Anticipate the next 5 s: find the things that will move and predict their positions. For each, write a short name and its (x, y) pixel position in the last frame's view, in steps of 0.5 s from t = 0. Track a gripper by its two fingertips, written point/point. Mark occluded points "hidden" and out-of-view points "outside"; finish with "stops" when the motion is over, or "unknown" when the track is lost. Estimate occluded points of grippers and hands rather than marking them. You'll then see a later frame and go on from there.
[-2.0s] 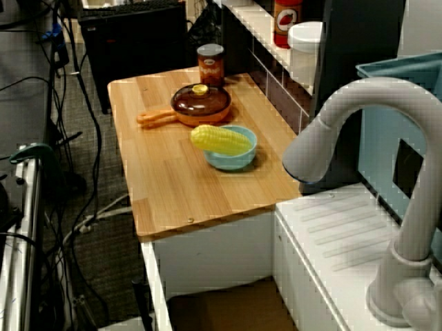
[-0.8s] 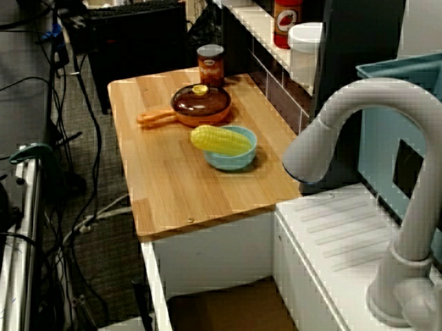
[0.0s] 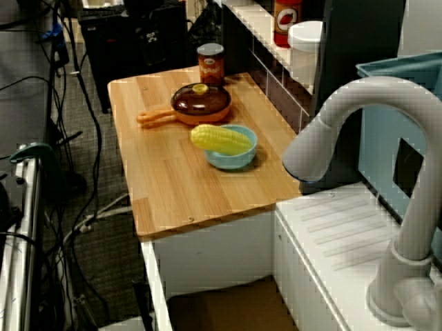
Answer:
black robot gripper: (154, 65)/(139, 54) (178, 67)/(163, 56) (189, 72)/(173, 61) (188, 74)/(172, 61) (187, 74)/(171, 61) (197, 82)/(179, 68) (202, 88)/(185, 73) (204, 97)/(187, 83) stops

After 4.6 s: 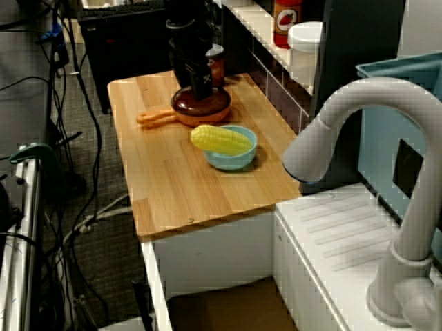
dark glass lid with yellow knob: (201, 100) (201, 100) (201, 100) (197, 99) (190, 91) (179, 77) (162, 68) (157, 73) (165, 86) (171, 88) (172, 88)
black robot gripper: (202, 99)/(185, 86) (204, 98)/(189, 86) (205, 97)/(193, 86) (202, 95)/(191, 84) (195, 86)/(184, 77) (184, 72)/(174, 64) (167, 64)/(156, 55) (162, 69)/(152, 60) (170, 82)/(159, 72) (175, 87)/(162, 75) (176, 83)/(159, 71)

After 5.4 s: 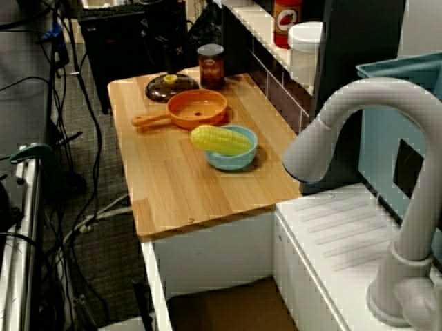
yellow corn cob: (221, 140) (221, 140) (221, 140) (221, 140) (221, 140) (221, 140) (221, 140) (220, 139) (218, 137) (213, 126) (202, 107)
black robot gripper: (173, 73)/(157, 63) (185, 77)/(168, 66) (197, 88)/(180, 74) (211, 103)/(192, 86) (214, 120)/(196, 102) (215, 131)/(196, 112) (218, 140)/(198, 119) (221, 149)/(202, 127) (215, 150)/(203, 130) (211, 137)/(198, 118) (200, 115)/(187, 98)

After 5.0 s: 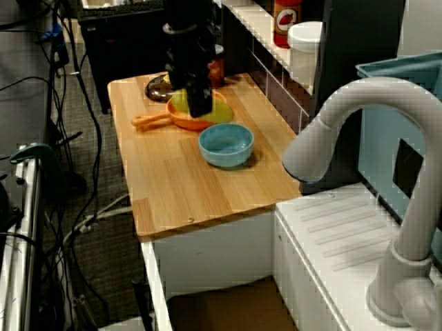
yellow corn cob: (202, 107) (181, 90) (172, 80) (181, 79) (184, 81) (182, 81) (185, 88) (188, 98) (195, 99) stops
black robot gripper: (200, 115)/(187, 98) (179, 98)/(169, 82) (170, 88)/(161, 72) (181, 88)/(170, 72) (185, 90)/(173, 74) (182, 91)/(170, 74) (186, 95)/(172, 80) (190, 100)/(171, 87) (185, 105)/(164, 92) (195, 89)/(173, 78) (206, 95)/(184, 82)

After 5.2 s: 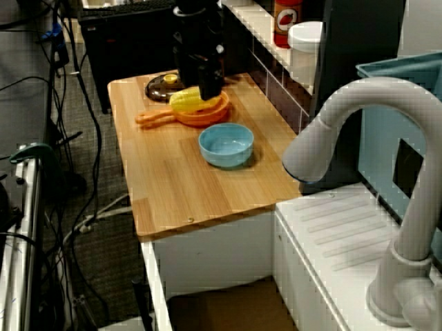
light blue bowl: (226, 145) (226, 145) (226, 145) (222, 147) (218, 148) (213, 148) (204, 149) (195, 149) (183, 149) (174, 149) (171, 149)
black robot gripper: (211, 98)/(189, 83) (222, 131)/(202, 113) (217, 140)/(197, 121) (208, 146)/(188, 128) (202, 150)/(183, 133) (198, 150)/(178, 133) (189, 151)/(169, 134) (179, 152)/(160, 135) (168, 152)/(148, 136) (159, 150)/(140, 134) (160, 148)/(141, 132)

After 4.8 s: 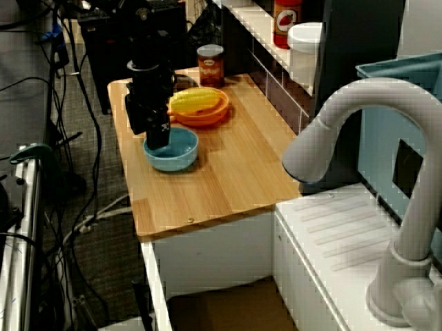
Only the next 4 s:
light blue bowl: (171, 149) (172, 149) (173, 151) (179, 157) (189, 168) (200, 174) (202, 178) (195, 180) (195, 180)
black robot gripper: (157, 148)/(137, 132) (166, 149)/(146, 133) (175, 155)/(155, 138) (181, 165)/(160, 146) (191, 178)/(168, 158) (201, 185)/(177, 165) (203, 188)/(178, 168) (188, 174)/(165, 156) (191, 143)/(167, 129)

